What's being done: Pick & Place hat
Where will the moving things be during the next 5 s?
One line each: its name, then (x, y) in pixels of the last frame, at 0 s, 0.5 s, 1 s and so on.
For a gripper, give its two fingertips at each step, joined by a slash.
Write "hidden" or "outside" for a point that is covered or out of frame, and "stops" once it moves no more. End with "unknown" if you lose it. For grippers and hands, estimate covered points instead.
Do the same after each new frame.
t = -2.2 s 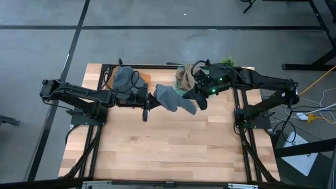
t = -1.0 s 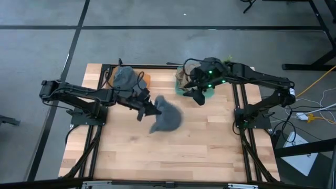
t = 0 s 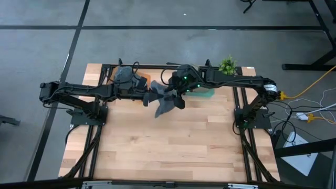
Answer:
blue-gray baseball cap: (164, 99) (166, 99) (169, 99) (169, 102) (170, 105) (170, 108) (170, 108) (170, 108) (170, 108) (169, 109) (164, 107)
robot's left gripper: (163, 96)/(163, 96) (163, 96)/(163, 96) (160, 94)/(161, 95) (158, 99)/(159, 100) (154, 110)/(155, 111) (152, 110)/(153, 111) (151, 110)/(153, 111) (152, 109)/(155, 111) (153, 103)/(158, 104) (155, 104)/(161, 106) (159, 106)/(161, 107)
robot's right gripper: (165, 99)/(165, 92) (164, 97)/(164, 96) (167, 95)/(167, 94) (168, 97)/(168, 97) (162, 100)/(162, 100) (170, 103)/(172, 96) (180, 113)/(181, 107) (183, 115)/(183, 109) (181, 114)/(182, 109) stops

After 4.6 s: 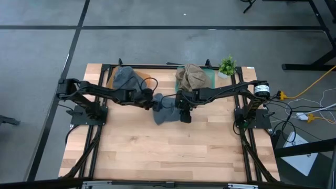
blue-gray baseball cap: (169, 109) (163, 107) (157, 104) (150, 99) (135, 87) (130, 83) stops
robot's left gripper: (156, 106)/(162, 107) (160, 106)/(161, 106) (158, 100)/(158, 100) (149, 95)/(149, 95) (138, 81)/(138, 81) (132, 82)/(132, 82) (134, 82)/(134, 82) (129, 77)/(129, 77) (126, 77)/(127, 82) (120, 64)/(124, 68) (134, 73)/(134, 73)
robot's right gripper: (180, 114)/(180, 109) (180, 114)/(180, 109) (181, 109)/(182, 104) (182, 105)/(183, 99) (180, 103)/(182, 98) (180, 101)/(182, 96) (179, 97)/(180, 92) (179, 95)/(181, 90) stops

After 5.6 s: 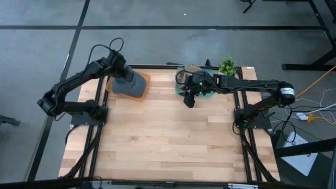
robot's left gripper: (127, 74)/(127, 74) (126, 77)/(126, 77) (126, 61)/(126, 61) (124, 58)/(124, 58) (130, 67)/(130, 68) (135, 71)/(135, 71) (138, 74)/(138, 75) (138, 75)/(139, 75) (150, 93)/(150, 94) (144, 103)/(144, 103) (140, 103)/(140, 103)
robot's right gripper: (179, 94)/(181, 89) (178, 95)/(180, 90) (177, 95)/(179, 90) (182, 105)/(182, 101) (200, 112)/(200, 107) (203, 113)/(202, 108) (207, 113)/(206, 109) (207, 108)/(207, 104) stops

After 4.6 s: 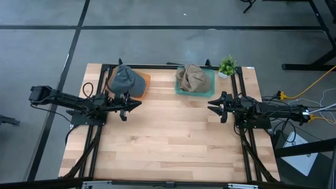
robot's left gripper: (142, 103)/(142, 103) (141, 106)/(140, 106) (138, 113)/(138, 114) (134, 109)/(134, 109) stops

